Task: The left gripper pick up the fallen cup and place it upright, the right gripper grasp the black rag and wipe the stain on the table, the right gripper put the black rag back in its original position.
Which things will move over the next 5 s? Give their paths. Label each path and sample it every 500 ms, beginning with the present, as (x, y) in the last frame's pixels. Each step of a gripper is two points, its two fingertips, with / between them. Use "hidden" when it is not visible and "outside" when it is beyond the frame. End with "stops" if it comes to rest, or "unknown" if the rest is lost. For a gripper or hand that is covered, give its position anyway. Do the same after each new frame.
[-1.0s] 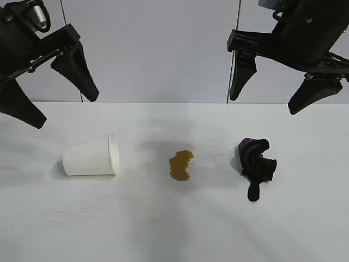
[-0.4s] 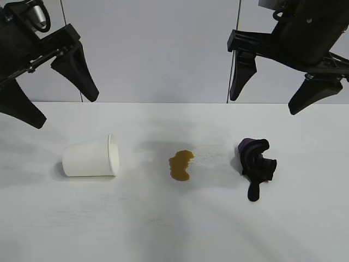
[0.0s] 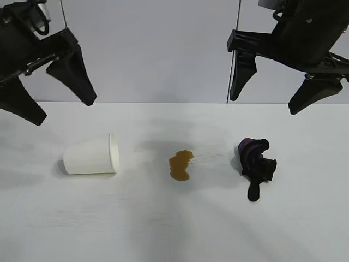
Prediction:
white paper cup: (92, 156) (92, 156) (91, 157) (91, 157) (90, 160) (97, 110) (107, 124) (109, 152) (107, 163) stops
robot's left gripper: (59, 125)/(93, 111) (98, 103)/(102, 130) (106, 138)/(109, 165) (106, 160)/(108, 187) (104, 166)/(105, 183) (117, 104)/(120, 113) (122, 111)/(124, 122) (124, 144)/(125, 156) (123, 142)/(126, 161) (111, 116)/(121, 121) (75, 128)/(108, 115)

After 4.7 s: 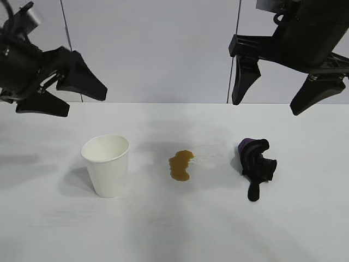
black rag: (256, 164) (256, 164) (256, 164) (225, 161) (183, 157) (185, 161) (212, 156) (195, 164) (194, 159) (233, 160) (266, 178)
robot's left gripper: (84, 115)/(108, 104) (73, 129)/(106, 116) stops
robot's right gripper: (247, 107)/(285, 113) (255, 127)/(286, 130) (241, 154)/(266, 156) (246, 163)/(251, 164) (179, 139)/(184, 141) (167, 162)/(171, 162) (223, 152)/(228, 151) (177, 167)/(181, 167) (180, 159)/(185, 159) (243, 153)/(247, 153) (261, 176)/(268, 176)

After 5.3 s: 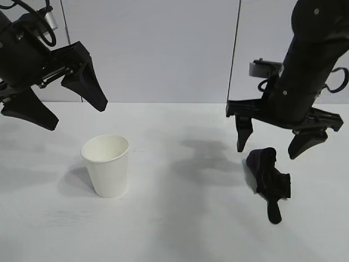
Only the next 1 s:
robot's left gripper: (72, 131)/(105, 118) (77, 130)/(110, 114) (82, 127)/(114, 109)
robot's right gripper: (250, 156)/(283, 160) (253, 108)/(290, 117) (253, 109)/(290, 119)

